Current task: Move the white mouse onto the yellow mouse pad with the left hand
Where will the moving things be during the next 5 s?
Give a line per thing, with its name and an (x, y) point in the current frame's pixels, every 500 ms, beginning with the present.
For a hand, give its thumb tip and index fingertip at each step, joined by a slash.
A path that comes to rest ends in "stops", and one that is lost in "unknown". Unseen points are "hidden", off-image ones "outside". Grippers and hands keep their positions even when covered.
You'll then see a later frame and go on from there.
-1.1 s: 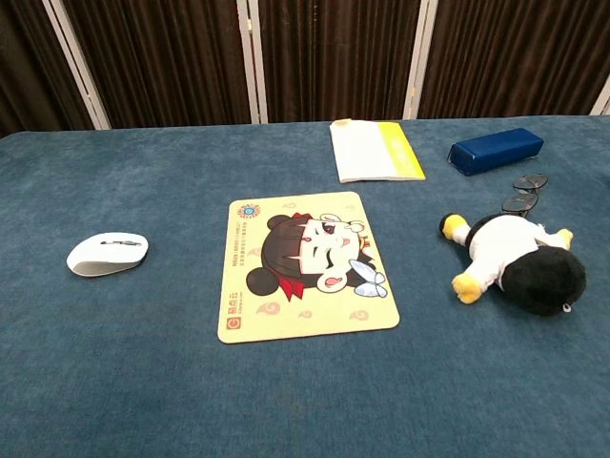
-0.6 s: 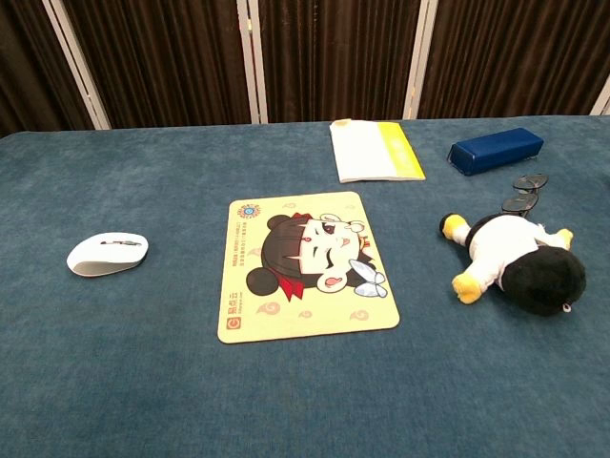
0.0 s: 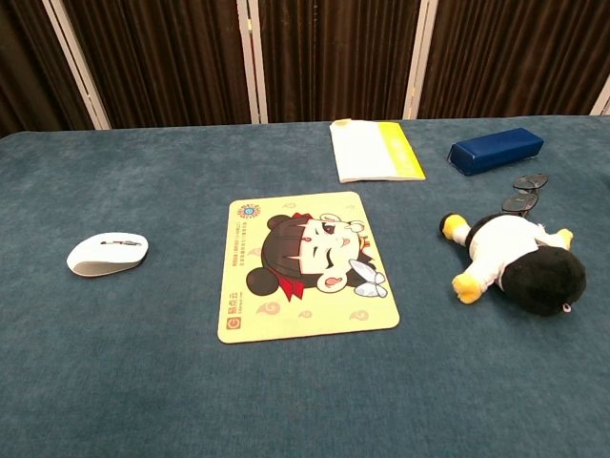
white computer mouse: (108, 254) (108, 254) (108, 254) (108, 254) (108, 254) (108, 254) (107, 256) (109, 264) (120, 275) (134, 283) (138, 284)
five-fingered robot hand: outside outside outside (12, 163)/(44, 109) (36, 195)/(85, 163) (52, 227)/(93, 212) (59, 251)/(97, 238) (52, 262)/(92, 250) (50, 281)/(95, 271) (52, 293)/(103, 287) (46, 284)/(114, 258)

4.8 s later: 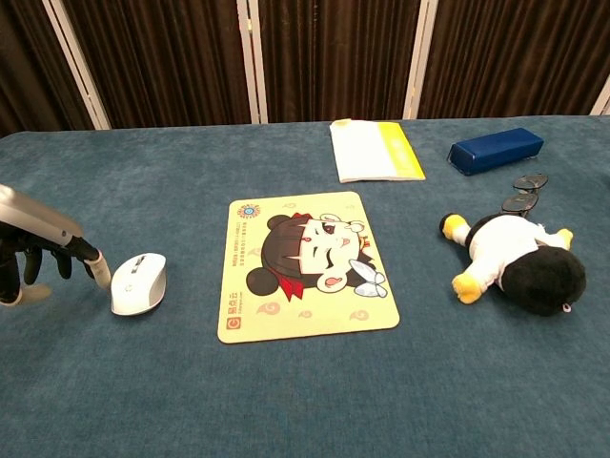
white computer mouse: (138, 284) (138, 284) (138, 284) (138, 284) (138, 284) (137, 284) (173, 259) (239, 238) (287, 242) (299, 248) (301, 250)
five-fingered robot hand: (51, 291)/(107, 286) (38, 274)/(126, 217) (83, 228)/(168, 186) (94, 267)/(165, 239) (102, 291)/(168, 266) (108, 296)/(164, 270) (147, 271)/(197, 246) (215, 248)/(264, 228) (265, 252)/(310, 234) (275, 252)/(353, 223) (262, 239)/(367, 195)

